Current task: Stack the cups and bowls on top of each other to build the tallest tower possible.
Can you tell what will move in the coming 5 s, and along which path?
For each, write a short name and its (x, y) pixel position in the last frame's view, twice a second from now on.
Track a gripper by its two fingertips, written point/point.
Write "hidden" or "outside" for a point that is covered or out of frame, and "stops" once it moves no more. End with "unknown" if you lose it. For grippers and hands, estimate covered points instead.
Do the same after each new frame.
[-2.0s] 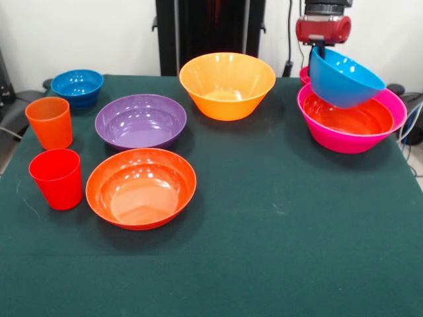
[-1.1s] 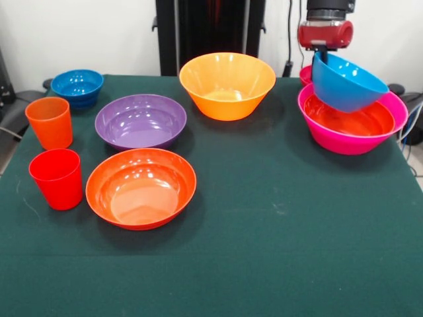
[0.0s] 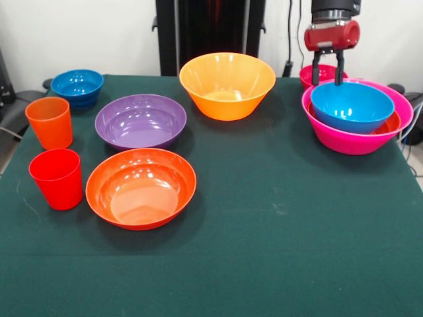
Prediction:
gripper: (336, 85)/(320, 85) (338, 84)/(321, 85) (326, 78)/(309, 79) (271, 56)/(255, 56) (242, 43)/(226, 43) (237, 47)/(221, 46) (248, 55)/(232, 55) (269, 59)/(252, 60) (272, 69)/(255, 69) (262, 86)/(245, 86) (253, 92)/(237, 90)

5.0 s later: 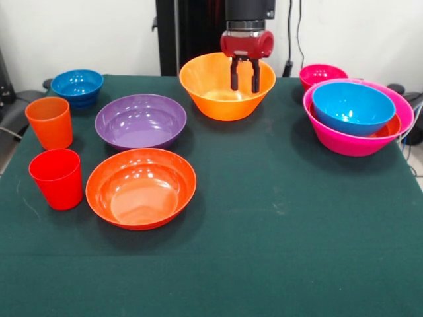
gripper: (256, 93)/(241, 90) (256, 90)/(240, 88) (243, 71)/(227, 69) (249, 63)/(231, 62) (269, 66)/(251, 67) (284, 75)/(265, 77) (284, 94)/(266, 96) (277, 109)/(260, 110) (273, 107)/(255, 108) (255, 83)/(237, 84) (244, 75)/(227, 73)

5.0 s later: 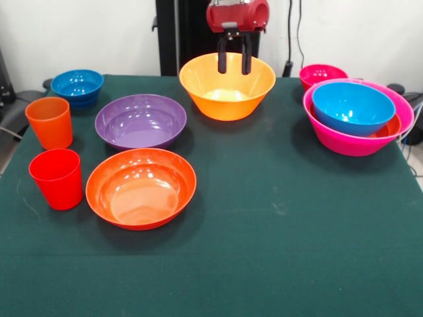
gripper: (244, 74)/(227, 73) (248, 84)/(232, 80) (246, 95)/(231, 91) (241, 104)/(227, 99) (238, 103)/(224, 98) (223, 82)/(208, 77) (196, 61)/(182, 58) (195, 63)/(179, 62) (208, 76)/(190, 74) (210, 84)/(191, 83) (184, 90)/(165, 91)

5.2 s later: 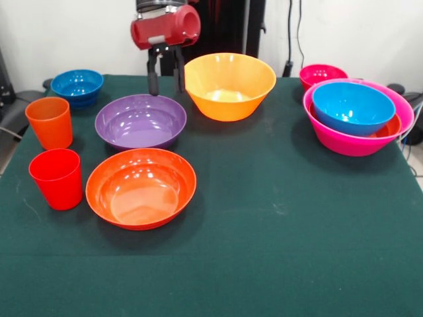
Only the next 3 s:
gripper: (180, 91)/(161, 93) (183, 107)/(163, 108) (219, 123)/(198, 124) (221, 128)/(201, 129) (174, 117)/(155, 115) (156, 116)/(138, 113) (166, 126)/(147, 122)

